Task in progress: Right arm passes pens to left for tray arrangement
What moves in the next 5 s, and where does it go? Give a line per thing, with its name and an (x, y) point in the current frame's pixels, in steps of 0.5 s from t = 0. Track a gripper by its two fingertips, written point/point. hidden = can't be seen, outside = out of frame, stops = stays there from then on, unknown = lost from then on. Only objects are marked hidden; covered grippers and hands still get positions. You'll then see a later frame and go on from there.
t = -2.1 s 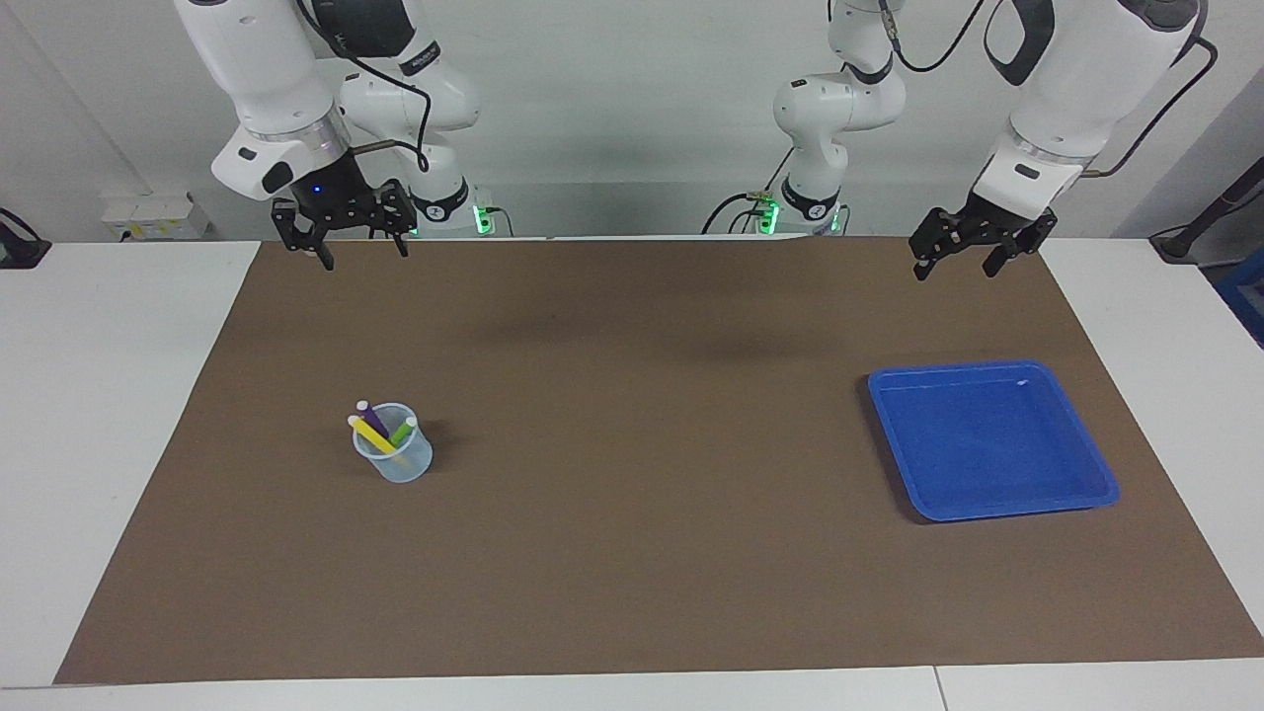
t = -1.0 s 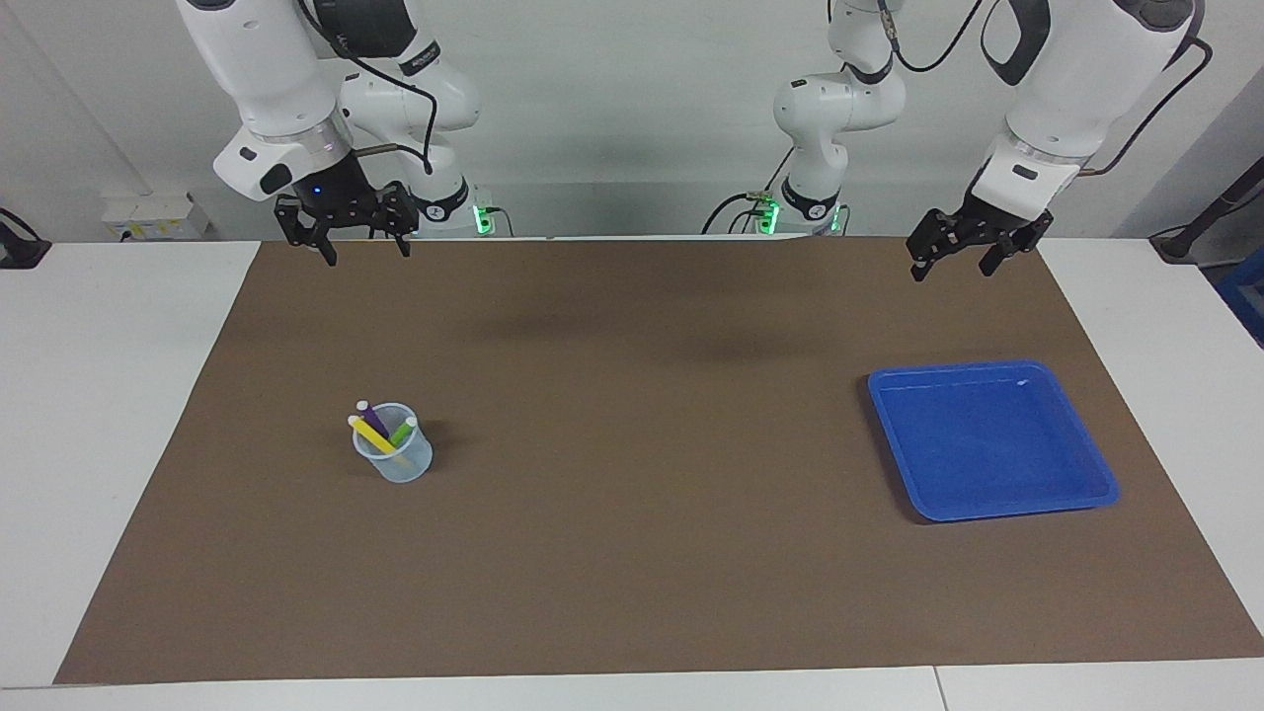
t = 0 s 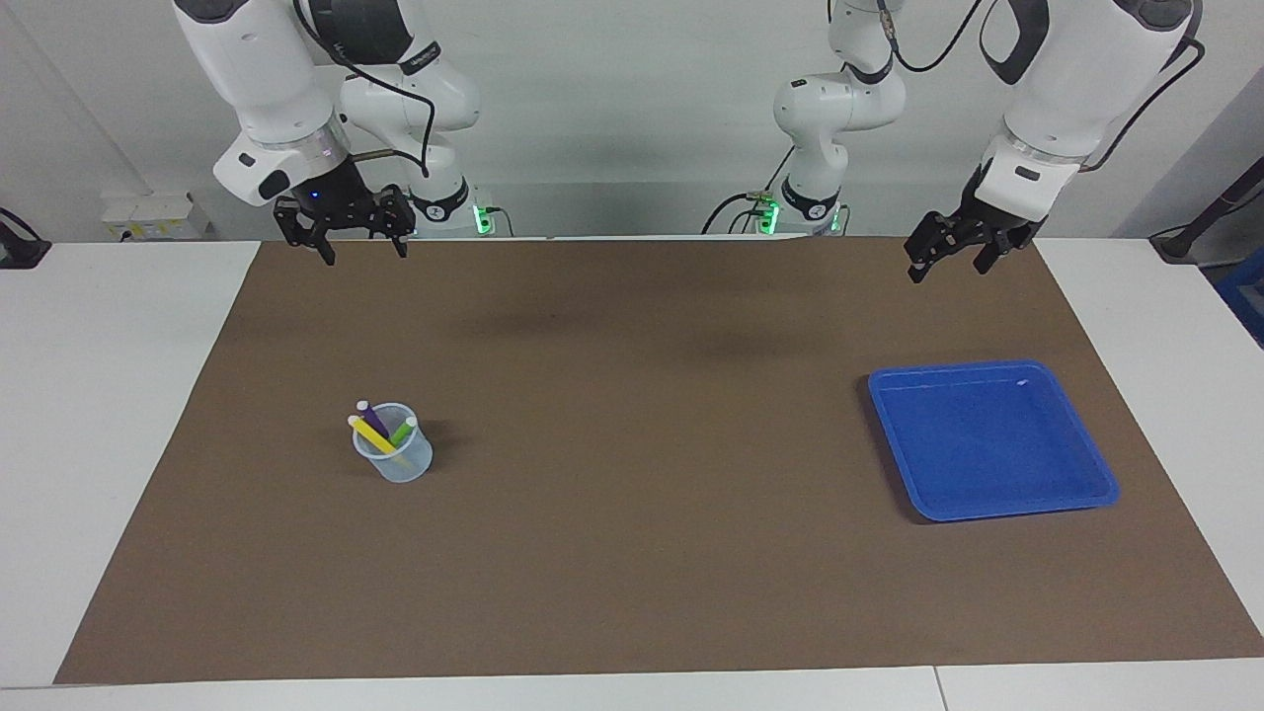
robot's left gripper: (919, 277)/(979, 268) (910, 279)/(963, 266) (909, 286)/(949, 262) (894, 287)/(932, 260) (881, 289)/(912, 256) (849, 296)/(866, 258) (816, 301)/(826, 264) (793, 312)/(797, 275) (742, 312)/(745, 277) (720, 310)/(722, 275) (711, 313)/(714, 279)
robot's right gripper: (334, 260)/(401, 252) (321, 268)/(389, 260) (322, 276)/(389, 267) (319, 278)/(385, 271) (317, 287)/(384, 278) (335, 326)/(398, 307) (339, 355)/(401, 332) (349, 395)/(408, 370) (352, 410)/(405, 384) (363, 410)/(399, 392) (362, 409)/(390, 395)

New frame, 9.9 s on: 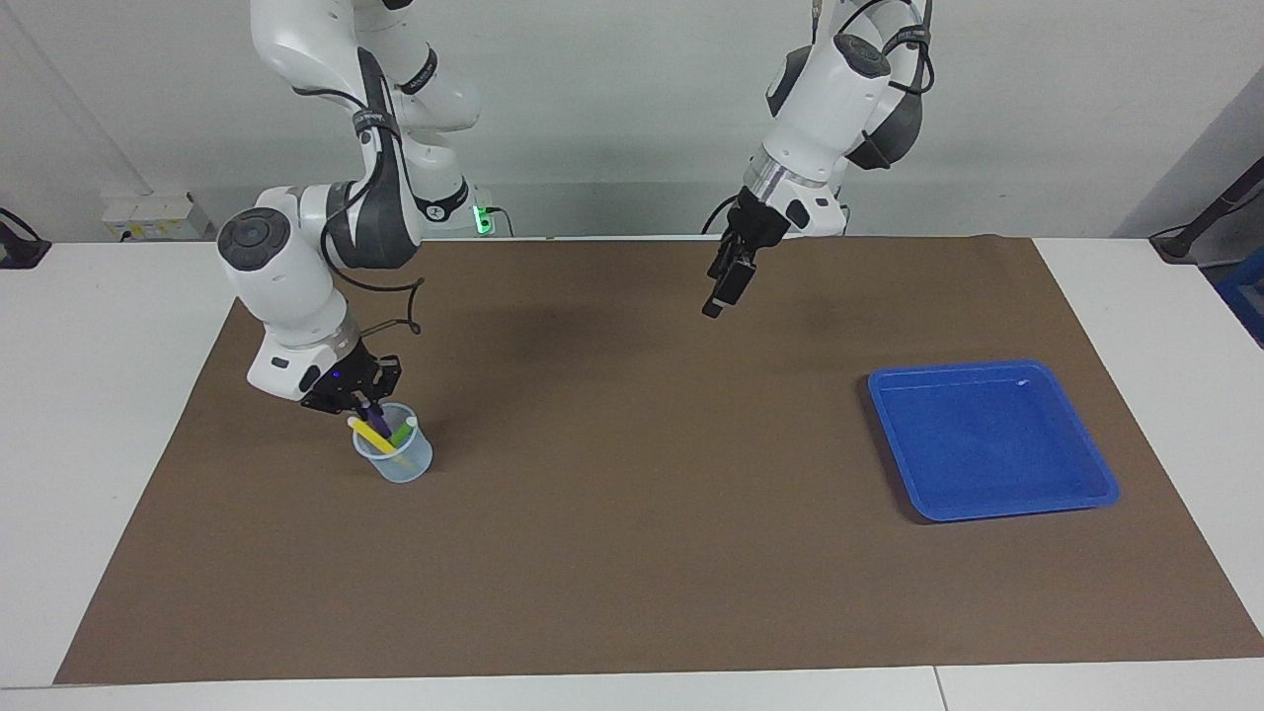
purple pen: (383, 429) (371, 414) (356, 345) (423, 323) (503, 315) (575, 316) (591, 314) (608, 312) stops
robot's left gripper: (710, 314)/(713, 279) (711, 315)/(713, 280) (712, 316)/(711, 282) (704, 313)/(699, 279) (686, 306)/(681, 272) (634, 301)/(627, 268) (628, 326)/(620, 292) (611, 327)/(603, 293) (610, 331)/(603, 299) (611, 331)/(606, 308) (613, 329)/(610, 320)
robot's right gripper: (367, 415)/(378, 411) (354, 400)/(366, 396) (341, 335)/(354, 331) (404, 310)/(415, 306) (486, 300)/(496, 297) (560, 307)/(569, 306) (574, 304)/(584, 303) (591, 301)/(600, 300) stops

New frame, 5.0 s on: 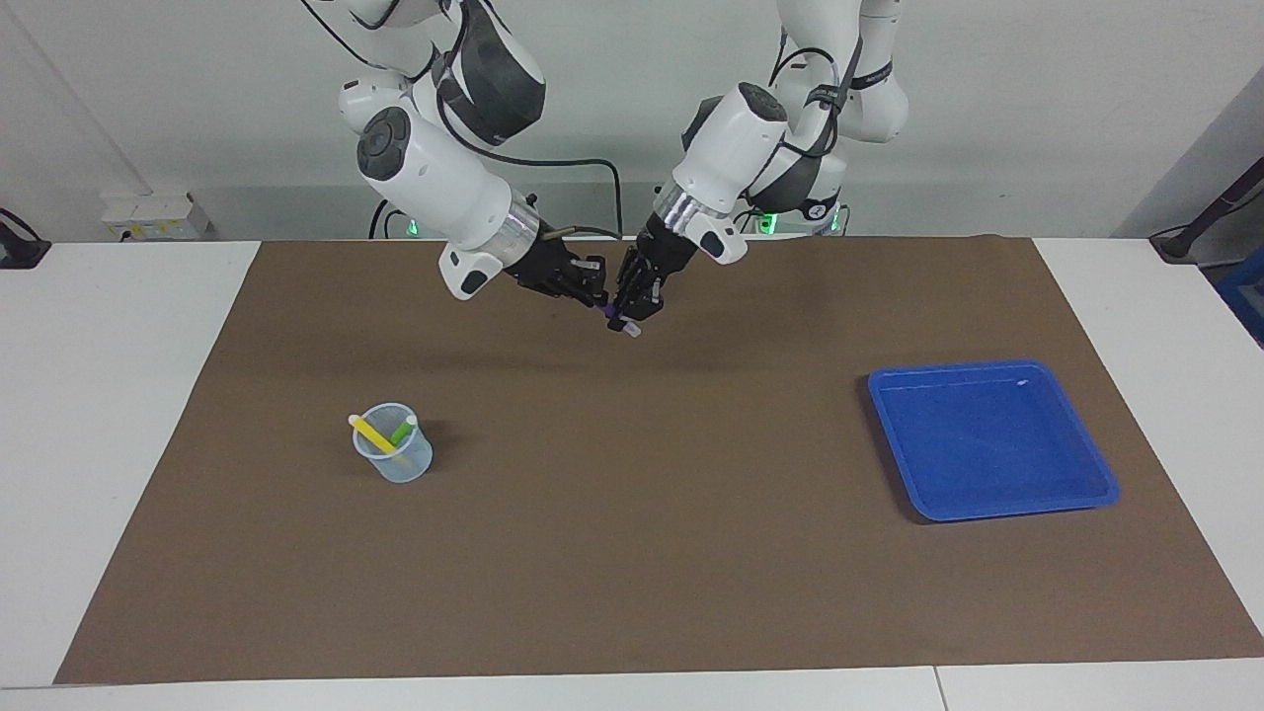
purple pen: (612, 314) (614, 314) (618, 314) (642, 319) (698, 333) (795, 347) (894, 351) (981, 358) (1047, 383) (1062, 437) (1072, 451)
robot's left gripper: (613, 329)/(610, 320) (613, 329)/(611, 320) (612, 325)/(611, 318) (628, 330)/(629, 324) (690, 348)/(693, 342) (797, 364)/(802, 358) (892, 367)/(898, 362) (982, 365)/(990, 362) (1045, 391)/(1055, 389) (1058, 448)/(1069, 447) (1069, 462)/(1079, 460)
robot's right gripper: (594, 301)/(604, 300) (594, 301)/(604, 300) (578, 302)/(616, 300) (541, 308)/(590, 304) (425, 339)/(481, 327) (388, 378)/(446, 360) (392, 397)/(442, 376) (391, 415)/(434, 395) (396, 417)/(426, 403) (396, 423)/(426, 409) (401, 423)/(422, 413)

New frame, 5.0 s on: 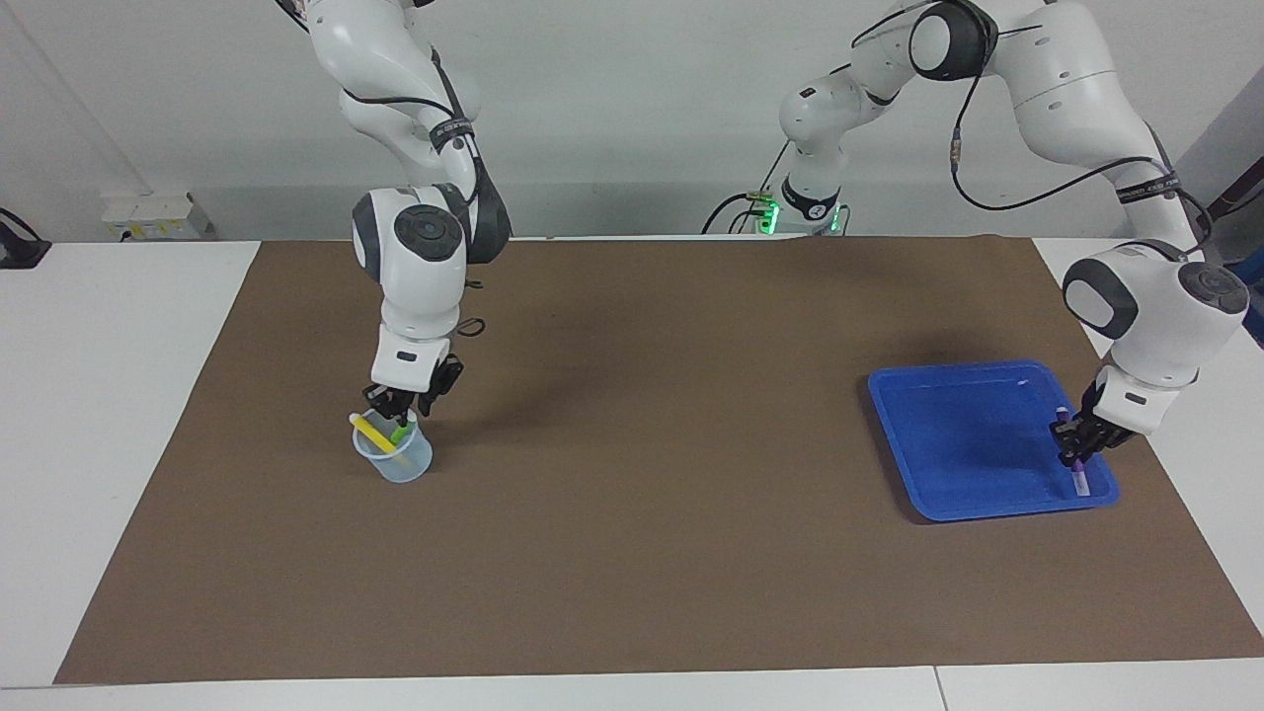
purple pen: (1072, 452) (1060, 452) (1049, 452) stops
green pen: (397, 438) (397, 438) (397, 438) (395, 435) (383, 420) (389, 376) (459, 348) (544, 330) (606, 328) (630, 330) (632, 330)
robot's left gripper: (1068, 463)/(1078, 461) (1051, 464)/(1061, 463) (1050, 462)/(1060, 461) (1035, 460)/(1055, 457) (1033, 454)/(1055, 451) (1019, 436)/(1041, 432) (895, 434)/(922, 418) (811, 433)/(839, 397) (754, 418)/(764, 370) (721, 395)/(717, 343) (663, 366)/(657, 314)
robot's right gripper: (401, 423)/(422, 413) (397, 424)/(418, 415) (400, 426)/(419, 417) (402, 425)/(412, 420) (386, 412)/(398, 407) (378, 364)/(392, 360) (435, 332)/(448, 329) (518, 317)/(528, 317) (581, 321)/(591, 322) (607, 326)/(616, 327) (608, 327)/(618, 327)

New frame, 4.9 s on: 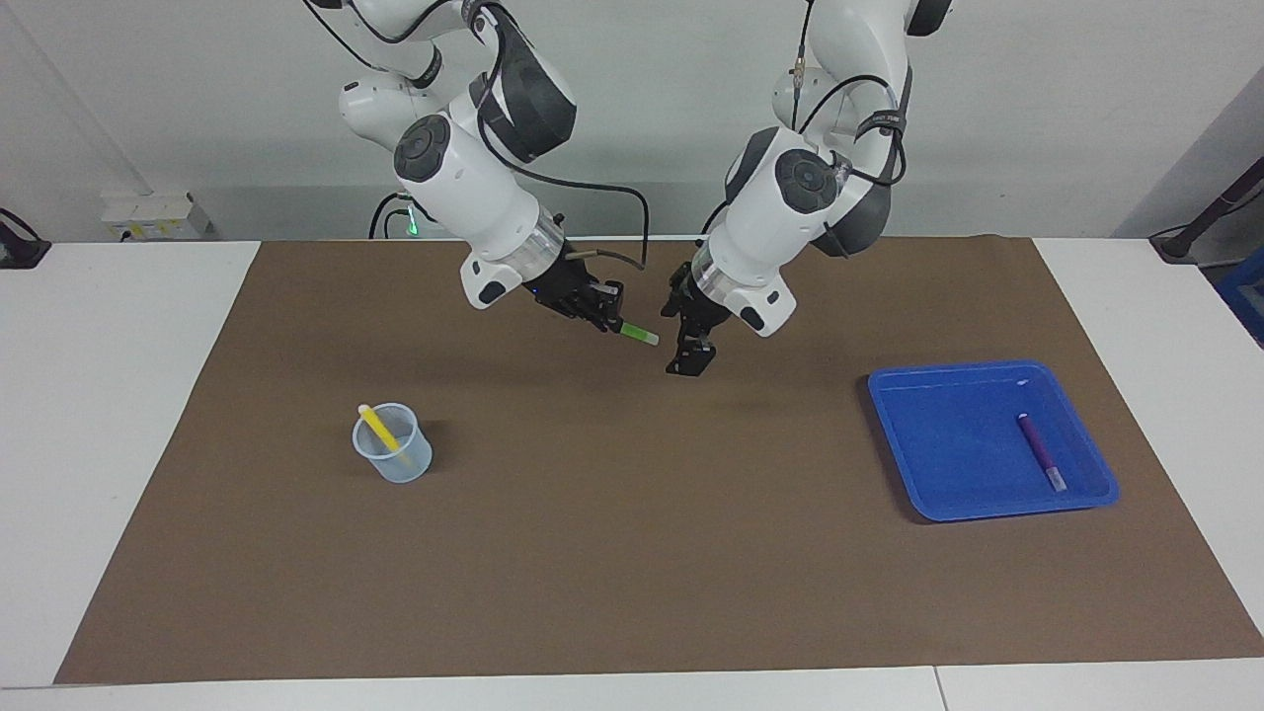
green pen: (632, 330) (632, 331) (632, 332) (628, 335) (623, 337) (622, 338) (621, 339) (622, 340) (640, 346) (705, 348) (788, 350)
robot's left gripper: (672, 371)/(666, 319) (640, 349)/(637, 304) (641, 346)/(637, 312) (639, 359)/(629, 326) (633, 349)/(630, 341) (633, 350)/(630, 341) (633, 351)/(630, 342) (633, 351)/(630, 343) (646, 359)/(646, 350) (713, 365)/(714, 356) (799, 370)/(802, 362)
robot's right gripper: (608, 326)/(618, 327) (607, 327)/(617, 328) (607, 327)/(617, 328) (604, 329)/(614, 330) (599, 329)/(609, 329) (599, 329)/(609, 329) (597, 328)/(613, 328) (557, 330)/(611, 330) (439, 362)/(501, 350) (341, 407)/(397, 382) (353, 416)/(383, 397)

